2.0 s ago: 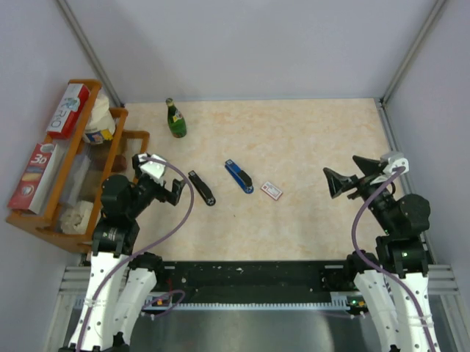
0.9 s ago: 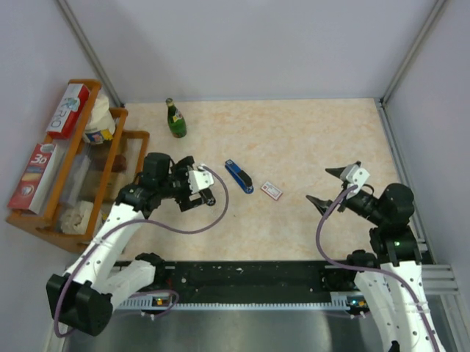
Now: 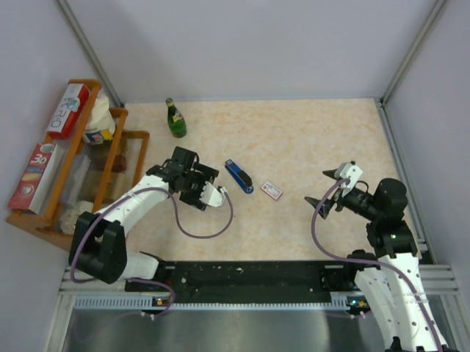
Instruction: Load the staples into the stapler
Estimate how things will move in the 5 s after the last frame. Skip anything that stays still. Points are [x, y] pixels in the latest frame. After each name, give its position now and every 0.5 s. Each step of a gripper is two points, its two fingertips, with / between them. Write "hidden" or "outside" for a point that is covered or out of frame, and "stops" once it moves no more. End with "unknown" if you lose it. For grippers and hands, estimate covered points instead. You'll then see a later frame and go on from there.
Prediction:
black stapler: hidden hidden hidden hidden [234, 194] [236, 194] [239, 194] [238, 195] [233, 195] [226, 183] [228, 182]
robot's left gripper: [207, 174]/[199, 196] [210, 185]/[204, 197] [213, 187]/[208, 195] [217, 185]/[214, 194] [228, 186]/[228, 194] [235, 181]/[236, 190] [237, 184]/[238, 192] [237, 185]/[238, 193] [231, 187]/[233, 194] [227, 171]/[229, 178] [228, 170]/[230, 178]
robot's right gripper: [306, 196]/[323, 172] [305, 196]/[322, 173] [305, 196]/[322, 173] [303, 198]/[319, 175] [296, 190]/[303, 172] [268, 194]/[270, 171] [251, 195]/[251, 175] [247, 188]/[247, 183] [248, 194]/[248, 191] [248, 197]/[248, 194] [252, 201]/[252, 191]

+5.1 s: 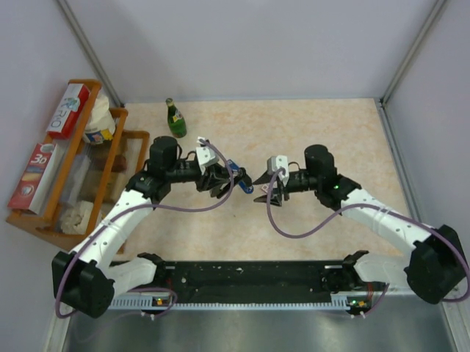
black stapler: [228, 183] [232, 193] [232, 196] [231, 197] [226, 190] [226, 184] [225, 188] [225, 191] [224, 193] [222, 190] [220, 188]
robot's left gripper: [228, 171]/[230, 179] [236, 187]/[237, 195] [237, 187]/[238, 195] [235, 187]/[237, 194] [221, 164]/[224, 171] [214, 160]/[218, 167] [210, 177]/[214, 184] [209, 183]/[213, 190] [204, 174]/[209, 180] [198, 171]/[204, 176] [197, 168]/[203, 173]
robot's right gripper: [253, 199]/[253, 185] [246, 193]/[245, 174] [240, 201]/[239, 186] [239, 199]/[238, 190] [241, 185]/[242, 179] [245, 182]/[246, 177] [241, 196]/[242, 191] [239, 202]/[239, 197] [239, 200]/[239, 196] [238, 197]/[238, 193] [236, 197]/[237, 193]

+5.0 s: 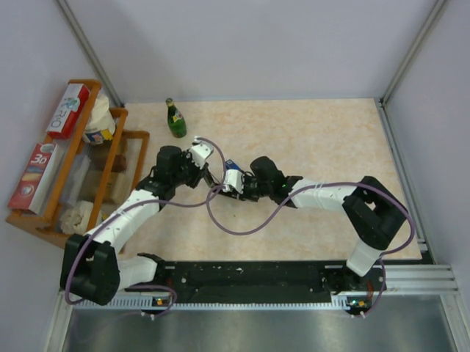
black stapler: [220, 188] [214, 185] [208, 189] [201, 202] [198, 208] stops
robot's left gripper: [197, 168]/[203, 173] [189, 167]/[196, 172] [172, 186]/[172, 186] [173, 191]/[174, 192] [168, 166]/[186, 181] [174, 164]/[191, 181] [212, 155]/[220, 178] [241, 159]/[236, 182] [245, 169]/[237, 188] [246, 175]/[244, 181] [232, 174]/[233, 181]
robot's right gripper: [236, 197]/[237, 193] [233, 199]/[234, 194] [233, 216]/[233, 211] [231, 220]/[231, 216] [228, 220]/[229, 216] [243, 225]/[245, 207] [270, 199]/[275, 178] [286, 191]/[295, 173] [288, 190]/[296, 173] [287, 191]/[295, 175] [283, 191]/[289, 175]

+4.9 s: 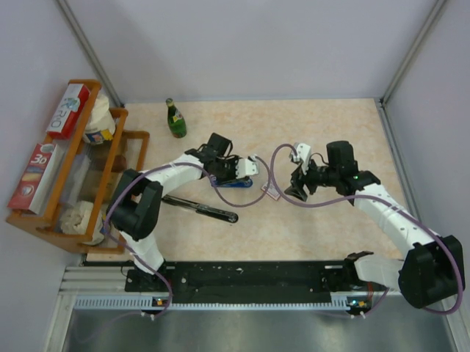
blue stapler: [232, 180] [231, 180] [234, 183] [232, 181] [229, 178] [226, 174] [224, 167] [221, 165] [213, 167] [204, 173] [209, 169]
robot's left gripper: [235, 175]/[235, 182] [235, 174]/[236, 181] [238, 179]/[239, 186] [236, 175]/[236, 181] [226, 164]/[228, 170] [217, 162]/[221, 168] [208, 155]/[213, 160] [199, 152]/[204, 156] [192, 149]/[198, 151] [173, 147]/[173, 147] [180, 147]/[181, 147]
robot's right gripper: [285, 191]/[291, 175] [260, 189]/[263, 173] [247, 189]/[248, 178] [243, 184]/[244, 182] [240, 178]/[240, 175] [235, 175]/[236, 173] [233, 172]/[234, 169] [232, 171]/[233, 169] [232, 179]/[233, 177] [233, 184]/[234, 182] [235, 183]/[236, 181]

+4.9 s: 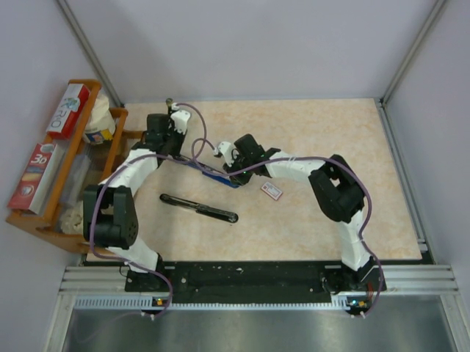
black stapler: [199, 208] [199, 208] [199, 208] [199, 208] [199, 208] [199, 208] [200, 202] [200, 197] [201, 192] stops
blue stapler: [206, 170] [218, 166] [226, 168] [230, 170] stops
robot's left gripper: [180, 146]/[180, 146] [186, 156]/[195, 169] [209, 180]/[209, 199] [210, 180]/[210, 199] [202, 171]/[204, 191] [205, 182]/[202, 202] [216, 194]/[210, 212] [214, 198]/[210, 209] [211, 193]/[208, 198] [213, 194]/[206, 202] [215, 184]/[208, 203]
robot's right gripper: [234, 183]/[235, 181] [244, 186]/[246, 184] [249, 190]/[251, 188] [252, 205]/[265, 193] [254, 206]/[267, 193] [263, 186]/[276, 175] [273, 185]/[286, 174] [274, 186]/[288, 175] [274, 187]/[287, 177] [274, 188]/[285, 179] [273, 193]/[284, 184]

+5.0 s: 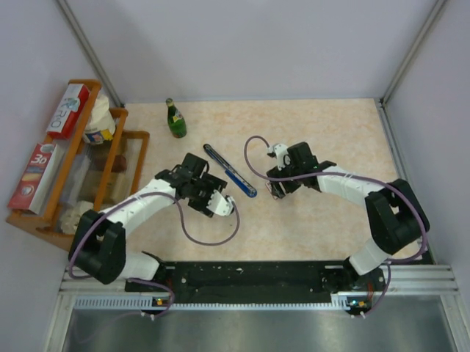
small staple box: [275, 188] [275, 188] hidden hidden hidden hidden [277, 179] stops
robot's left gripper: [216, 185]/[208, 203] [201, 169]/[206, 192] [198, 170]/[208, 191] [197, 170]/[209, 190] [199, 172]/[210, 192] [201, 171]/[212, 191] [225, 140]/[235, 152] [251, 154]/[260, 161] [258, 163]/[266, 169] [259, 165]/[266, 171] [263, 168]/[270, 174]
robot's right gripper: [273, 193]/[284, 184] [272, 197]/[283, 188] [273, 196]/[281, 188] [272, 195]/[280, 188] [271, 195]/[278, 188] [272, 193]/[278, 187] [279, 179]/[285, 172] [283, 188]/[288, 180] stops

